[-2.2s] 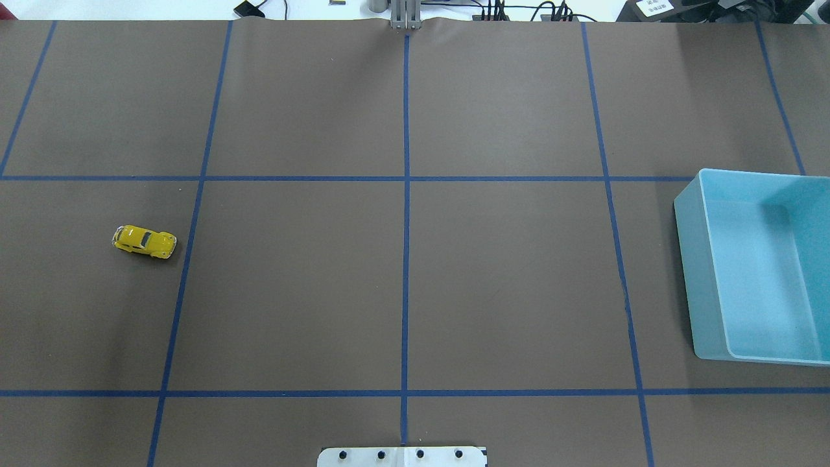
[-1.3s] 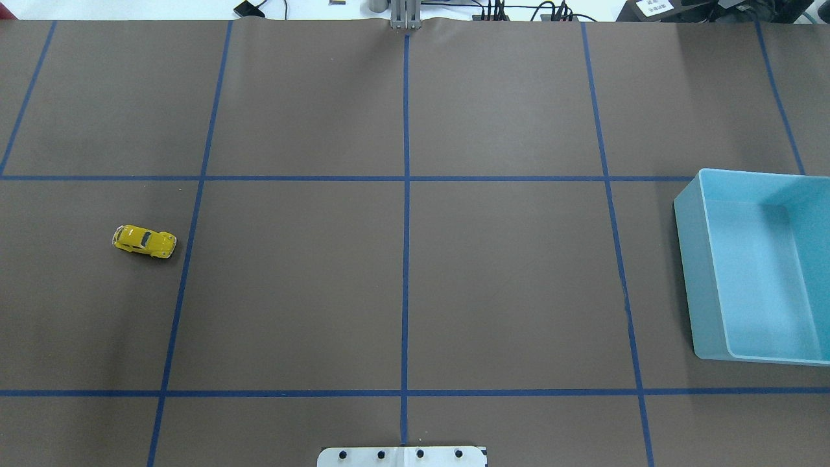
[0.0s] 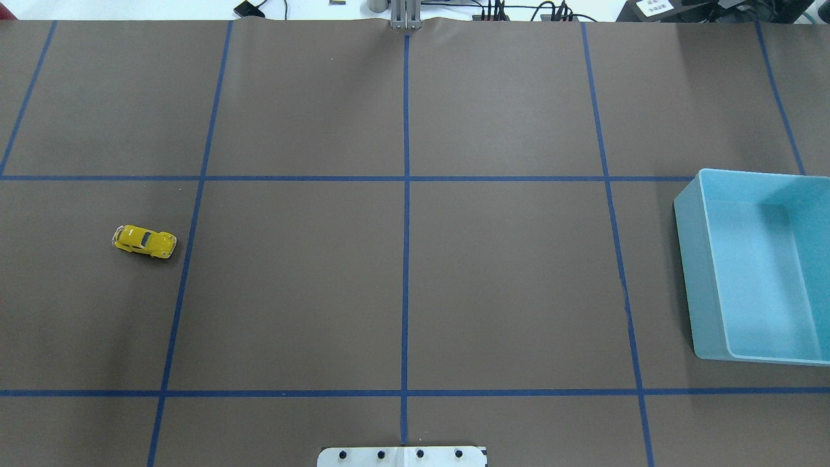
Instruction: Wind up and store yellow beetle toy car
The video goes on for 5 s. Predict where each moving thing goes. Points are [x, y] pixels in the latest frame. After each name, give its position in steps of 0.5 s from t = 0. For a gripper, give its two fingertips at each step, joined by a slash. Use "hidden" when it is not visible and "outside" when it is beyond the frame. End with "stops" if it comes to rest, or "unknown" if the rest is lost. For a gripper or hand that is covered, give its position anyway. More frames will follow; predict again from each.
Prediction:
robot's left gripper: outside outside outside outside outside outside outside outside outside outside outside/[3, 183]

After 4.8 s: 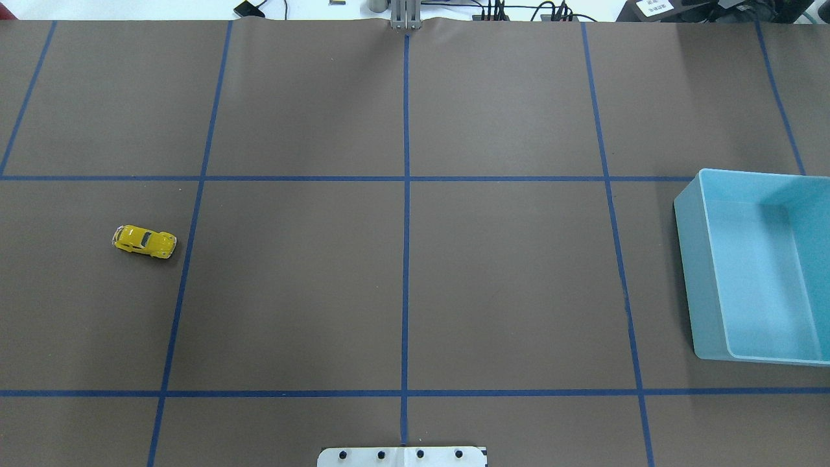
robot's left gripper: outside [45, 151]/[59, 201] [107, 189]/[115, 238] [136, 203]/[139, 252] [156, 226]/[146, 276] [158, 239]/[146, 288] [151, 234]/[141, 281] [156, 227]/[143, 273] [158, 224]/[144, 270] [155, 210]/[142, 255] [164, 205]/[151, 249]

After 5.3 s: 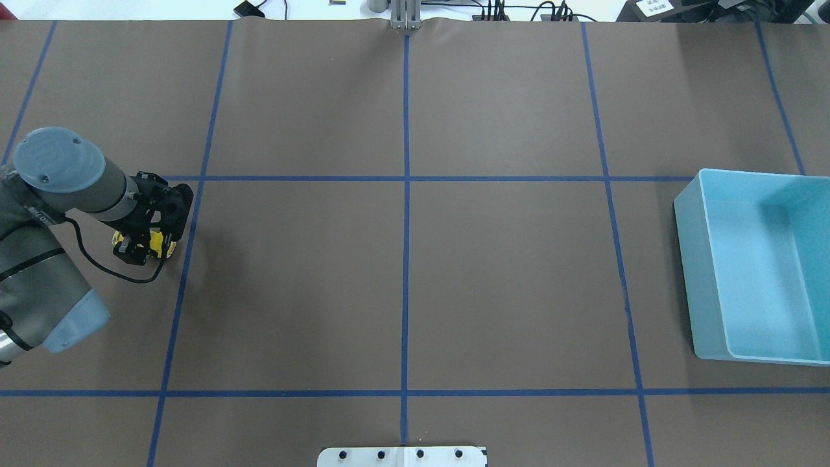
robot's left gripper: [166, 206]/[153, 250] [167, 209]/[153, 253] [163, 212]/[149, 256] [162, 218]/[149, 258] [165, 225]/[156, 255] [170, 229]/[159, 259] [172, 231]/[164, 255] [171, 229]/[163, 253] [164, 230]/[156, 255] [174, 227]/[166, 251] [181, 226]/[174, 250]

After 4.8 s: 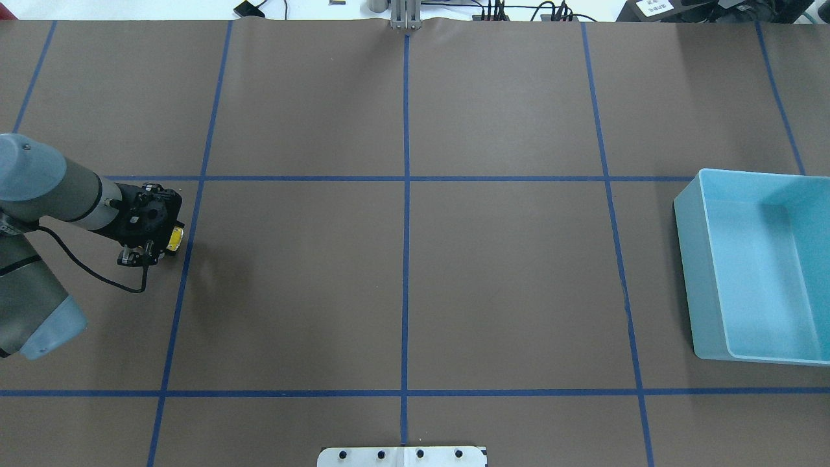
yellow beetle toy car: [154, 240] [157, 241] [151, 243] [144, 243] [133, 244] [123, 246] [116, 247] [110, 248] [102, 249] [92, 251] [86, 252]
robot's left gripper: [179, 225]/[172, 250] [182, 227]/[176, 252] [176, 229]/[170, 253] [169, 228]/[163, 252] [157, 231]/[151, 255] [147, 235]/[140, 259] [141, 234]/[135, 258] [134, 235]/[128, 259] [127, 236]/[121, 260] [118, 237]/[112, 261] [113, 239]/[107, 263]

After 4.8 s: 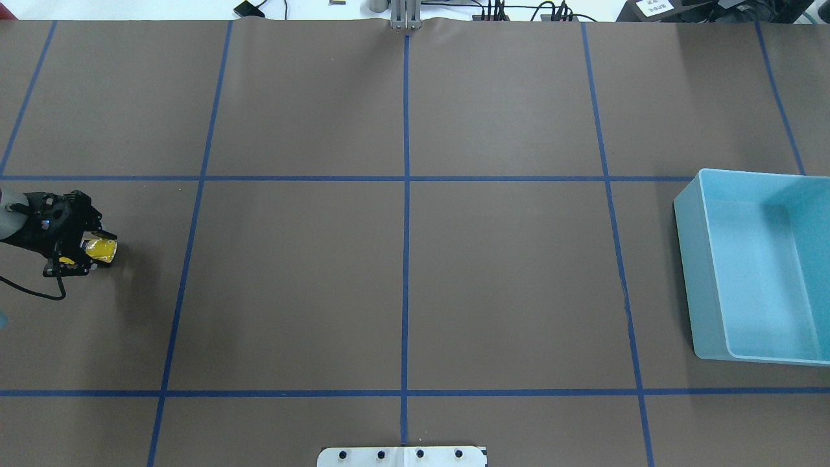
yellow beetle toy car: [87, 252] [83, 252] [79, 253] [92, 253] [172, 255] [349, 263] [520, 268] [619, 271] [649, 271] stops
robot's left gripper: [113, 238]/[107, 263] [112, 239]/[106, 264] [108, 240]/[102, 264] [104, 238]/[98, 263] [100, 225]/[90, 270] [98, 225]/[87, 270] [89, 215]/[88, 262] [64, 205]/[76, 247] [26, 209]/[49, 243] outside outside

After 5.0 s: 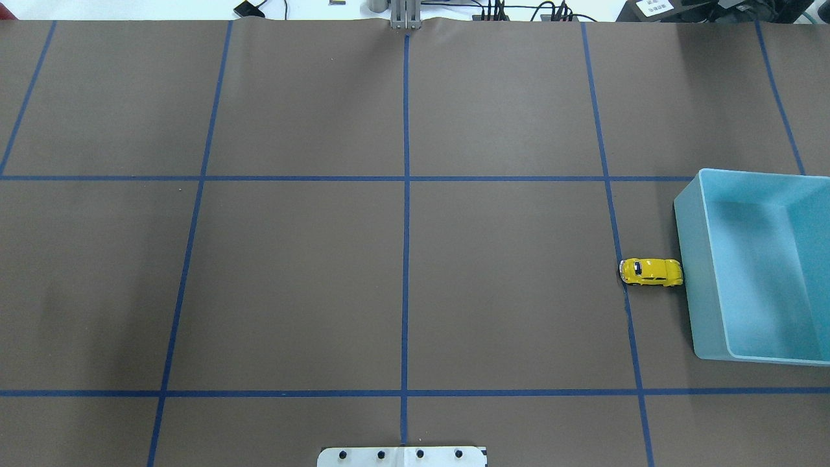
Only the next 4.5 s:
robot's right gripper: outside [756, 138]/[772, 99] [669, 188]/[674, 145] [630, 242]/[623, 195] [636, 251]/[623, 204] [644, 279]/[624, 234] [639, 284]/[618, 239] [641, 288]/[620, 244] [649, 294]/[630, 249] [653, 300]/[636, 255]

